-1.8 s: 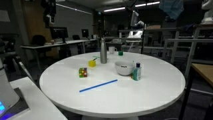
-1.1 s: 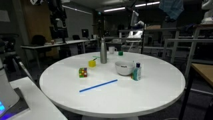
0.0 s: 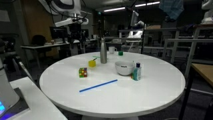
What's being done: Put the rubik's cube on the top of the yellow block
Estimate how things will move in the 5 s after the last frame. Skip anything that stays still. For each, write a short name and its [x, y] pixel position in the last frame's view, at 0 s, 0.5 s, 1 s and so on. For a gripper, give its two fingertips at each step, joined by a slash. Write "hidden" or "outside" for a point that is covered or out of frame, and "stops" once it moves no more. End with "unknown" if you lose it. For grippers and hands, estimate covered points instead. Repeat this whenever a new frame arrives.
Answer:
rubik's cube: [83, 73] [83, 73] [83, 73] [83, 73] [83, 73] [83, 73] [83, 73] [82, 73] [81, 71] [79, 62] [76, 47]
gripper: [82, 49]/[73, 49] [85, 54]/[74, 53] [85, 57]/[73, 56] [89, 59]/[77, 59] [93, 63]/[81, 64] [91, 65]/[79, 66] [87, 69]/[76, 68] [87, 72]/[76, 72] [85, 73]/[77, 73] [83, 63]/[76, 63] [82, 44]/[75, 44]

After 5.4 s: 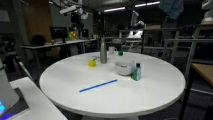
rubik's cube: [73, 35] [80, 38] [83, 40] [85, 42] [86, 43] [85, 43] [83, 48] [83, 53] [83, 55] [85, 56] [87, 57]
gripper: [79, 37]/[73, 38] [85, 41]/[80, 42] [87, 42]/[84, 43] [89, 44]/[85, 43] [90, 44]/[87, 44] [89, 44]/[85, 44] [88, 50]/[84, 49] [87, 54]/[83, 54] [87, 57]/[83, 56] [89, 57]/[85, 56] [91, 58]/[87, 57]

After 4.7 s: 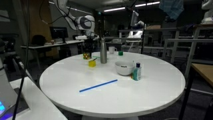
rubik's cube: [87, 56] [88, 58] [88, 58] [89, 59] [89, 59] stops
gripper: [90, 57]/[86, 57] [91, 59]/[87, 58] [91, 60]/[87, 59] [92, 60]/[88, 59] [93, 60]/[89, 59] [93, 60]/[89, 59] [94, 59]/[88, 58] [94, 57]/[87, 56] [89, 47]/[82, 48] [86, 28]/[80, 30] [81, 12]/[75, 15]

